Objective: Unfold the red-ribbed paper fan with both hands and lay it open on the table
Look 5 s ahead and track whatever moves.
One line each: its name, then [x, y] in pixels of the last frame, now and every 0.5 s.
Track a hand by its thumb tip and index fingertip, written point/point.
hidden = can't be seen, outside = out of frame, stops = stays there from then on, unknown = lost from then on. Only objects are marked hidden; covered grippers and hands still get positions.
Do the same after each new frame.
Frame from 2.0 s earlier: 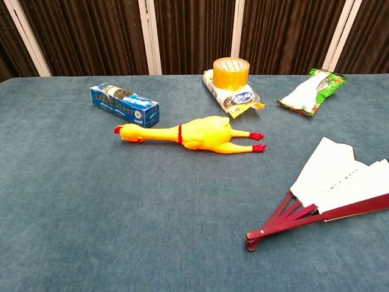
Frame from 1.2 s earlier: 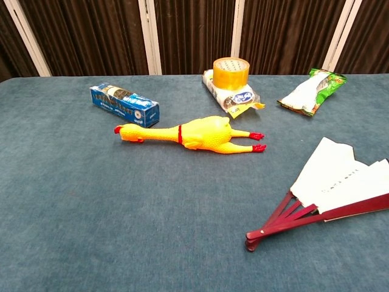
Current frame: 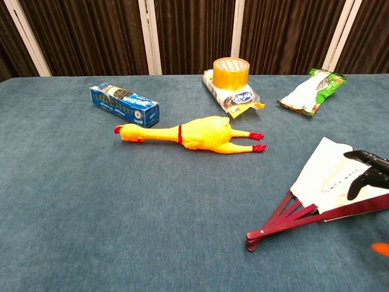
red-ribbed paper fan: [334, 191] [334, 191] [334, 191] [334, 191] [333, 188] [332, 188] [330, 184] [326, 170] [320, 123] [299, 68] [238, 44]
right robot hand: [372, 246]/[349, 198] [362, 238]/[342, 195] [356, 237]/[340, 200] [348, 234]/[340, 204] [338, 221]/[336, 198] [334, 216]/[338, 200] [336, 206]/[338, 194] [338, 176]/[339, 167] [325, 111]/[329, 100] [302, 50]/[305, 35] [232, 21]/[237, 2]

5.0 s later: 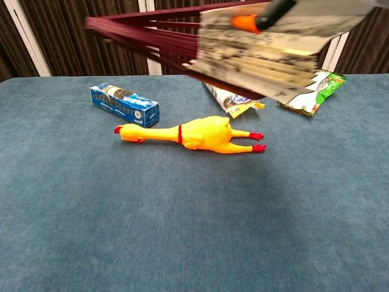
red-ribbed paper fan: [238, 44] [157, 47] [109, 51] [57, 53] [46, 57] [61, 54] [73, 52] [79, 54] [86, 53] [100, 47] [126, 35]
left robot hand: outside outside [2, 133]/[14, 56] [41, 145]/[50, 72] [76, 141]/[78, 76] [74, 123]/[76, 73] [75, 115]/[78, 70] [96, 128]/[94, 79] [105, 125]/[100, 80] [94, 111]/[89, 78] [71, 94]/[62, 71]
right robot hand: [232, 21]/[237, 2] [152, 21]/[160, 0] [88, 16]/[99, 0] [7, 0]/[23, 0] [0, 6]/[0, 0] [8, 0]/[24, 0] [28, 0]/[43, 0] [34, 0]/[49, 0] [39, 0]/[54, 0] [67, 0]/[82, 0] [125, 0]/[139, 0]

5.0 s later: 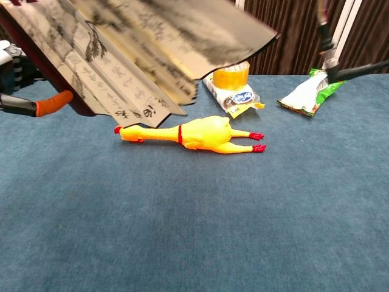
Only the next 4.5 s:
red-ribbed paper fan: [126, 35] [148, 27] [165, 28] [180, 45] [196, 60] [248, 109] [277, 127] [282, 145] [287, 137] [279, 147]
left robot hand: [71, 94]/[62, 71] [45, 80]/[35, 61] [21, 63]/[16, 40] [22, 64]/[20, 46] [29, 61]/[27, 43] [24, 57]/[4, 20] outside outside outside outside
right robot hand: [125, 0]/[139, 0] [216, 0]/[225, 0] [277, 0]/[283, 0] [301, 5]/[304, 1] [318, 33]/[319, 12] [346, 82]/[334, 52] [381, 106]/[369, 79] [388, 133]/[373, 109] [387, 113]/[371, 89] [388, 113]/[380, 83]

